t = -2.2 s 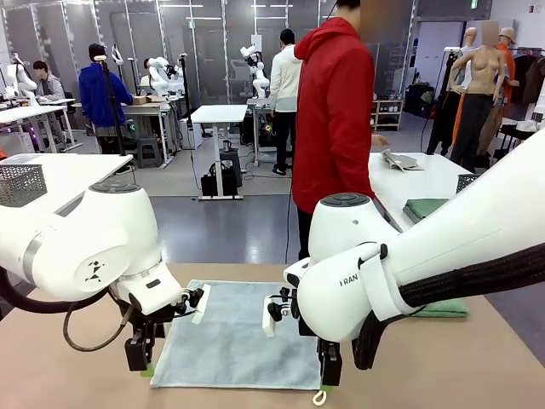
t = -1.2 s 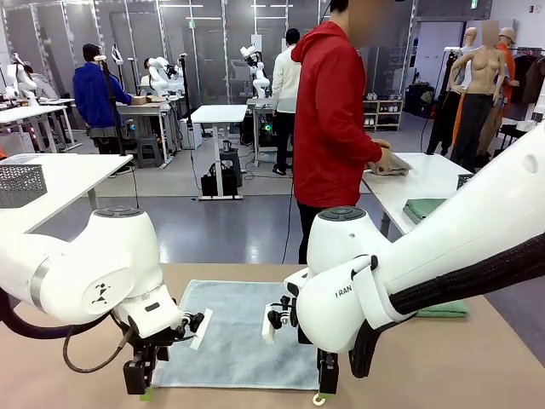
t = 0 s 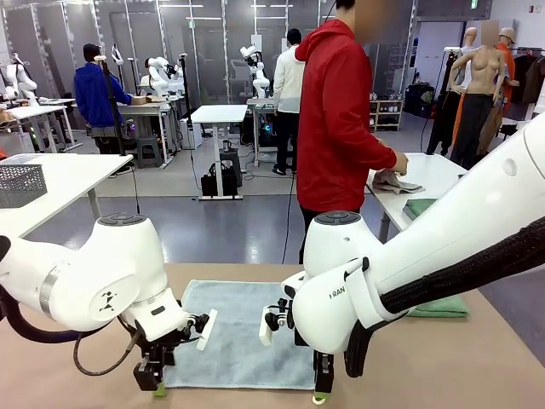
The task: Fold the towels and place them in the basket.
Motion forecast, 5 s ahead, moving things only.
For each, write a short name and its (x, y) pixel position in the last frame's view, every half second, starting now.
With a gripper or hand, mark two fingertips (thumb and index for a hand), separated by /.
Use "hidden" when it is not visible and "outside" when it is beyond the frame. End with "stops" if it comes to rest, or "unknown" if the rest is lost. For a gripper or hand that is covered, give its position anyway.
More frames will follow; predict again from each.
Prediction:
light blue towel: (243, 334) (244, 334) (244, 335) (244, 337) (244, 337) (244, 337) (245, 335) (246, 330) (246, 324) (247, 319) (247, 314)
gray towel: (394, 181) (395, 183) (415, 170) (437, 157) (421, 174) (411, 185) (409, 185) (407, 184) hidden hidden hidden
hand on the left: (400, 168)/(403, 175) (401, 174)/(399, 182) (434, 151)/(433, 159) (461, 133)/(464, 140) (427, 170)/(426, 178) (402, 193)/(398, 201) (395, 192)/(390, 200) (393, 188)/(387, 197) outside outside outside
hand on the right: outside (380, 178)/(386, 183) (401, 150)/(408, 155) (433, 109)/(439, 112) outside outside outside outside outside outside outside
robot's left gripper: (160, 393)/(172, 366) (165, 388)/(172, 370) (167, 380)/(170, 373) (167, 378)/(169, 376) (168, 375)/(169, 373) (168, 376)/(169, 373) (174, 365)/(175, 363) (181, 344)/(182, 341) (181, 343)/(182, 340) (185, 320)/(186, 318) (192, 291)/(193, 289)
robot's right gripper: (319, 368)/(319, 395) (319, 371)/(319, 392) (319, 378)/(319, 385) (319, 379)/(319, 383) (317, 377)/(317, 380) (318, 376)/(318, 379) (315, 364)/(315, 367) (308, 334)/(308, 337) (308, 333)/(308, 336) (309, 312)/(309, 315) (304, 288)/(304, 291)

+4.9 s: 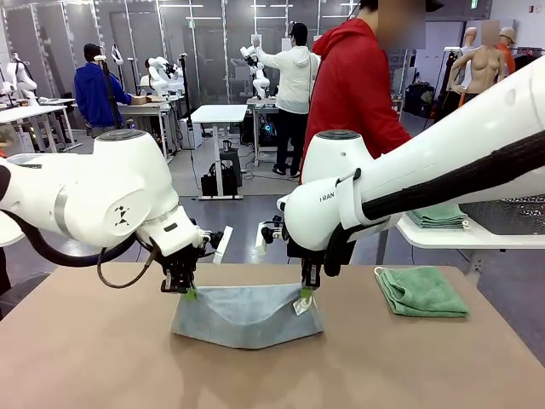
light blue towel: (247, 315) (248, 307) stops
robot's left gripper: (192, 297)/(193, 295) (188, 276)/(189, 274) (187, 275)/(187, 273) (186, 273)/(187, 272) (187, 277)/(188, 275) (187, 285)/(189, 281) (182, 286)/(187, 270) (180, 284)/(187, 264) (157, 264)/(169, 241) (145, 259)/(160, 237) (136, 242)/(151, 222)
robot's right gripper: (305, 292)/(305, 294) (310, 281)/(310, 283) (313, 280)/(313, 282) (312, 278)/(312, 280) (310, 279)/(310, 281) (309, 283)/(309, 285) (306, 267)/(308, 283) (307, 256)/(308, 280) (315, 240)/(307, 265) (339, 252)/(309, 257) (346, 271)/(308, 264)

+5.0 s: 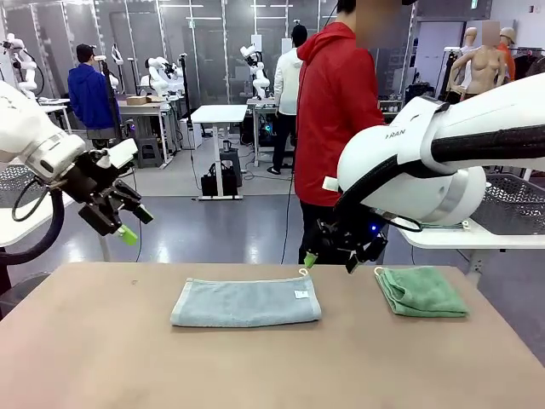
robot's left gripper: (136, 242)/(151, 222) (125, 233)/(141, 214) (124, 224)/(139, 207) stops
robot's right gripper: (346, 271)/(308, 264) (346, 265)/(309, 259) (346, 266)/(308, 260) (343, 270)/(304, 266) (339, 286)/(302, 283) (330, 298)/(295, 295) (326, 303)/(295, 301) (319, 304)/(296, 303) (315, 306)/(298, 304) (307, 303)/(301, 303) (309, 302)/(308, 302)

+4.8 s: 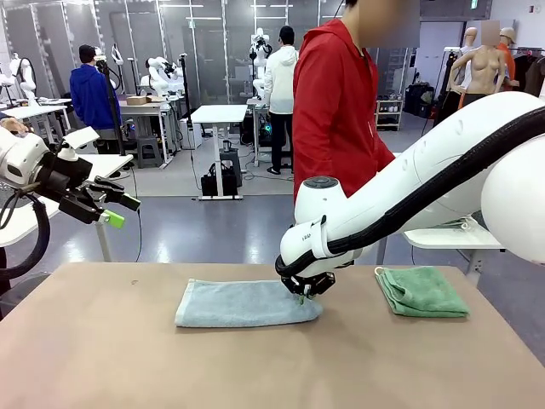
light blue towel: (249, 303) (269, 304) (307, 308) (305, 306) (289, 306) (279, 307) (276, 308) stops
dark gray plastic basket: (506, 204) (506, 204) (506, 204) (506, 204) (503, 203) (501, 203) hidden hidden hidden hidden (422, 172)
hand on the right: outside outside (417, 184)/(425, 184) (416, 163)/(426, 165) outside outside outside outside outside outside outside
robot's right gripper: (307, 302)/(303, 302) (327, 304)/(325, 304) (364, 297)/(362, 297) (347, 280)/(345, 281) (297, 275)/(295, 275) (272, 283)/(270, 284) (264, 290)/(262, 290) (260, 294)/(255, 294) (261, 288)/(240, 287) (277, 276)/(248, 273) (317, 274)/(281, 265)

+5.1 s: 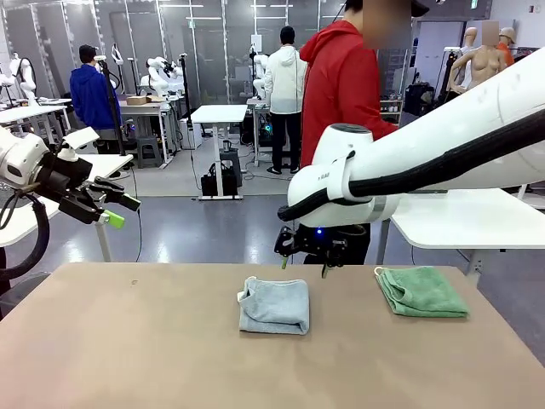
hand on the left: outside outside outside outside outside (234, 244)/(229, 251) (242, 239)/(238, 245) (252, 232)/(248, 239) (265, 229)/(261, 235) (264, 231)/(260, 237) (251, 235)/(247, 241)
robot's right gripper: (321, 276)/(285, 267) (329, 278)/(293, 268) (328, 277)/(292, 268) (328, 277)/(292, 268) (327, 280)/(291, 269) (329, 299)/(294, 288) (329, 308)/(295, 298) (318, 307)/(286, 296) (312, 310)/(286, 300) (300, 309)/(291, 305) (296, 308)/(293, 306)

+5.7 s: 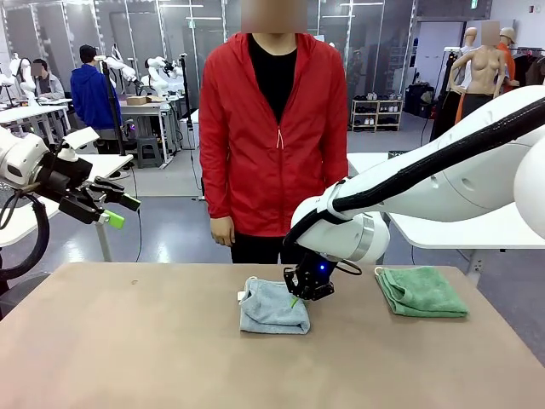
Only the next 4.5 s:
light blue towel: (274, 307) (290, 298) (331, 280) (366, 267) (380, 262) (393, 257) (400, 255) (404, 256) (419, 261) (425, 264)
hand on the left: (233, 241)/(229, 246) (239, 243)/(235, 248) (244, 242)/(240, 247) stops
robot's right gripper: (296, 307)/(293, 306) (302, 293)/(300, 292) (338, 250)/(336, 249) (381, 238)/(378, 238) (392, 234)/(390, 234) (399, 231)/(397, 230) (400, 231)/(398, 230) (403, 233)/(401, 232) (428, 242)/(426, 241) (432, 248)/(431, 247)

